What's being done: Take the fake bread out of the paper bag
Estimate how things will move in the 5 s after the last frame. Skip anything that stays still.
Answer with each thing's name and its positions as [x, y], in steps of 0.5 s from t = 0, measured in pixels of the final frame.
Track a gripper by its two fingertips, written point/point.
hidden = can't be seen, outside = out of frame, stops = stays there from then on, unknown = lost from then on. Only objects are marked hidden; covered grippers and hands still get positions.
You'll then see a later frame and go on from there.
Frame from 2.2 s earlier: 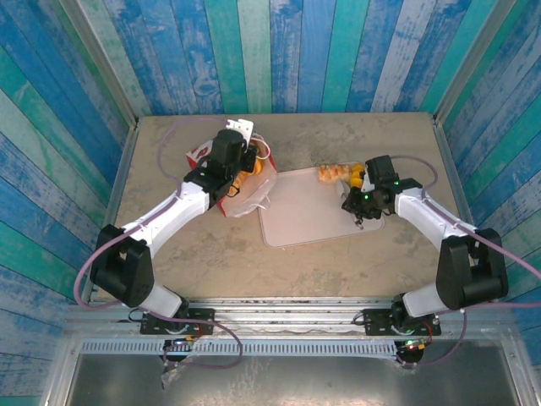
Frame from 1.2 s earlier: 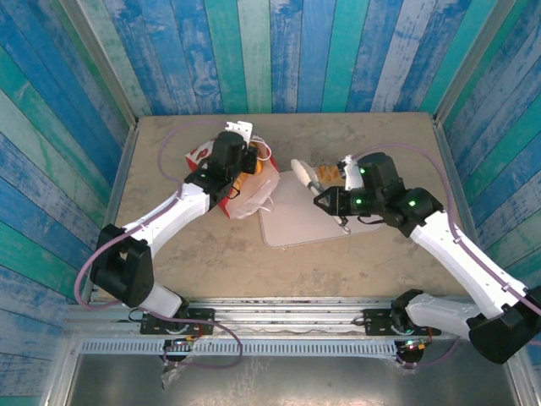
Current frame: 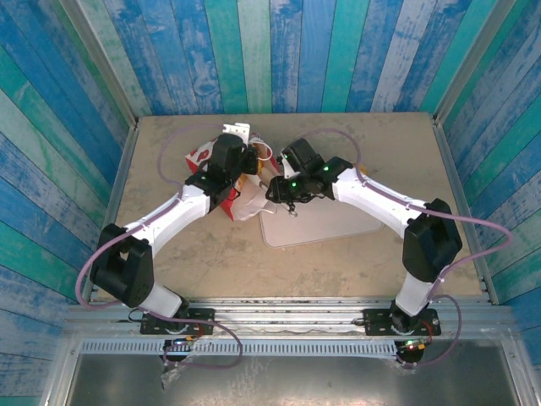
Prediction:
white-tipped metal tongs: [270, 190] [270, 189] [270, 188] [272, 189] [274, 190] [277, 191] [284, 192] [291, 193] [326, 200] [354, 210] [353, 215]
striped croissant bread: [254, 166] [254, 165] [254, 165] [253, 165] [253, 166] [253, 167] [255, 169] [256, 171] [292, 171] [335, 189] [342, 200]
robot's right gripper: [267, 197]/[280, 196] [265, 194]/[280, 194] [265, 196]/[278, 196] [264, 196]/[279, 196] [269, 199]/[279, 199] [271, 194]/[279, 194] [275, 193]/[282, 192] [287, 200]/[293, 198] [324, 206]/[331, 204] [354, 220]/[361, 217] [353, 226]/[361, 223]

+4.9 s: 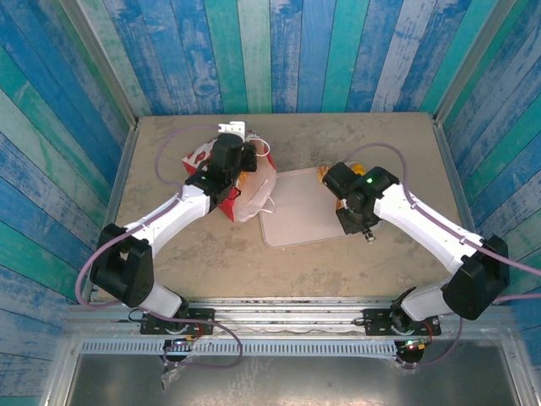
white-tipped metal tongs: [355, 216] [345, 214] [336, 212] [326, 210] [333, 213] [340, 217] [347, 220] [354, 225] [360, 229] [362, 232] [357, 229]
striped croissant bread: [343, 200] [336, 202] [329, 204] [321, 206] [330, 204] [338, 202] [347, 200] [353, 203] [357, 204] stops
robot's right gripper: [355, 225]/[362, 222] [345, 228]/[358, 223] [335, 221]/[349, 215] [321, 217]/[331, 214] [315, 216]/[323, 215] [330, 220]/[339, 219] [342, 227]/[351, 227] [349, 234]/[359, 234] [355, 239]/[365, 240] [358, 240]/[368, 241] [360, 241]/[371, 242]

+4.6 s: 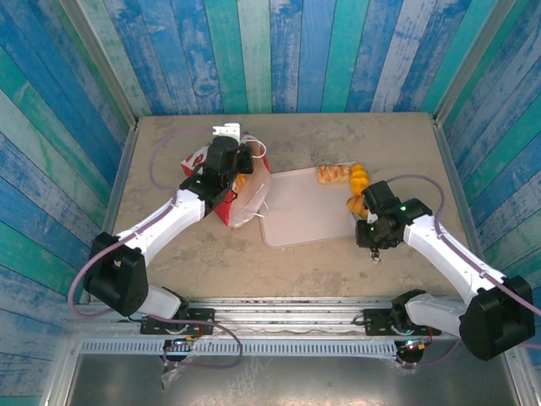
white-tipped metal tongs: [363, 233] [356, 228] [344, 219] [303, 208] [276, 199] [267, 192] [264, 190] [266, 194] [277, 200] [312, 203] [341, 214]
ring-shaped bread: [236, 180] [236, 181] [237, 182] [237, 182] [237, 182] [237, 181] [238, 180] [241, 175] [250, 173] [289, 168] [325, 183]
robot's right gripper: [359, 241]/[369, 242] [359, 241]/[370, 242] [341, 225]/[351, 226] [294, 215]/[303, 213] [270, 203]/[283, 202] [261, 195]/[276, 196] [262, 195]/[272, 195] [263, 199]/[270, 200] [272, 205]/[278, 205] [305, 211]/[311, 212] [343, 218]/[349, 221]

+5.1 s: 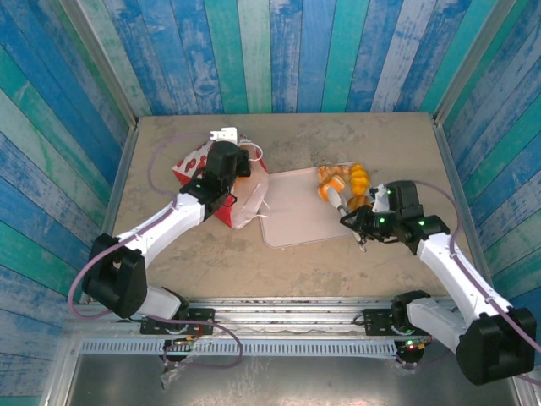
white-tipped metal tongs: [346, 217] [345, 218] [346, 220] [355, 225] [354, 226] [342, 228] [340, 228] [342, 227] [319, 220] [296, 213] [273, 202]
ring-shaped bread: [331, 188] [331, 189] [331, 192] [333, 198] [333, 199] [334, 199] [334, 198] [336, 196] hidden hidden hidden
robot's right gripper: [342, 221]/[348, 224] [336, 219]/[341, 223] [343, 224]/[353, 231] [351, 231]/[363, 238] [352, 229]/[361, 233] [333, 234]/[342, 236] [334, 233]/[343, 235] [337, 231]/[345, 233] [321, 217]/[330, 217] [293, 224]/[304, 221] [269, 208]/[282, 204]

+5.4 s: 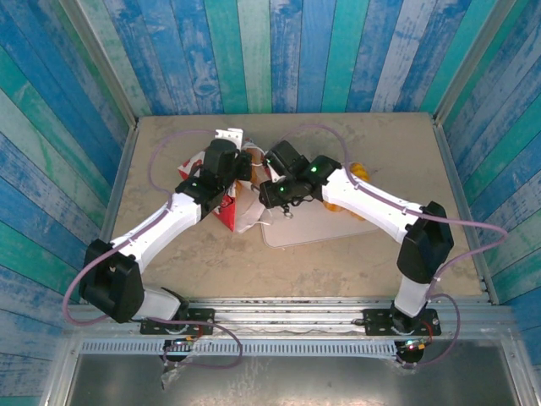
white-tipped metal tongs: [265, 193] [263, 189] [261, 186] [260, 184] [264, 188] [271, 197] [279, 206] [297, 212] [320, 218] [338, 233] [339, 237]
thick toast slice: [241, 173] [241, 172] [242, 171] [242, 170] [242, 171] [247, 176] [251, 182] [272, 182] [298, 181] [324, 199] [328, 205]
robot's right gripper: [261, 200]/[276, 196] [261, 196]/[277, 192] [258, 195]/[274, 191] [260, 192]/[271, 190] [261, 195]/[271, 194] [268, 203]/[278, 202] [274, 212]/[282, 211] [291, 218]/[299, 218] [317, 224]/[325, 226] [334, 237]/[341, 241] [340, 247]/[348, 253]

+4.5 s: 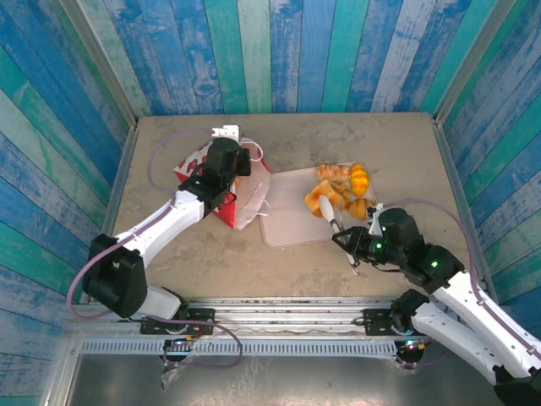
white-tipped metal tongs: [338, 233] [339, 237] [341, 240] [342, 244] [348, 244] [358, 239] [359, 224] [328, 209] [288, 212] [269, 212] [252, 211]
thick toast slice: [324, 199] [328, 205] [332, 211] [336, 217] [339, 220] stops
robot's right gripper: [334, 237]/[342, 241] [341, 247]/[348, 253] [337, 247]/[345, 254] [338, 251]/[349, 260] [344, 249]/[357, 259] [355, 245]/[369, 255] [356, 229]/[369, 235] [322, 216]/[333, 219] [285, 220]/[295, 221] [266, 219]/[276, 220] [252, 218]/[262, 219]

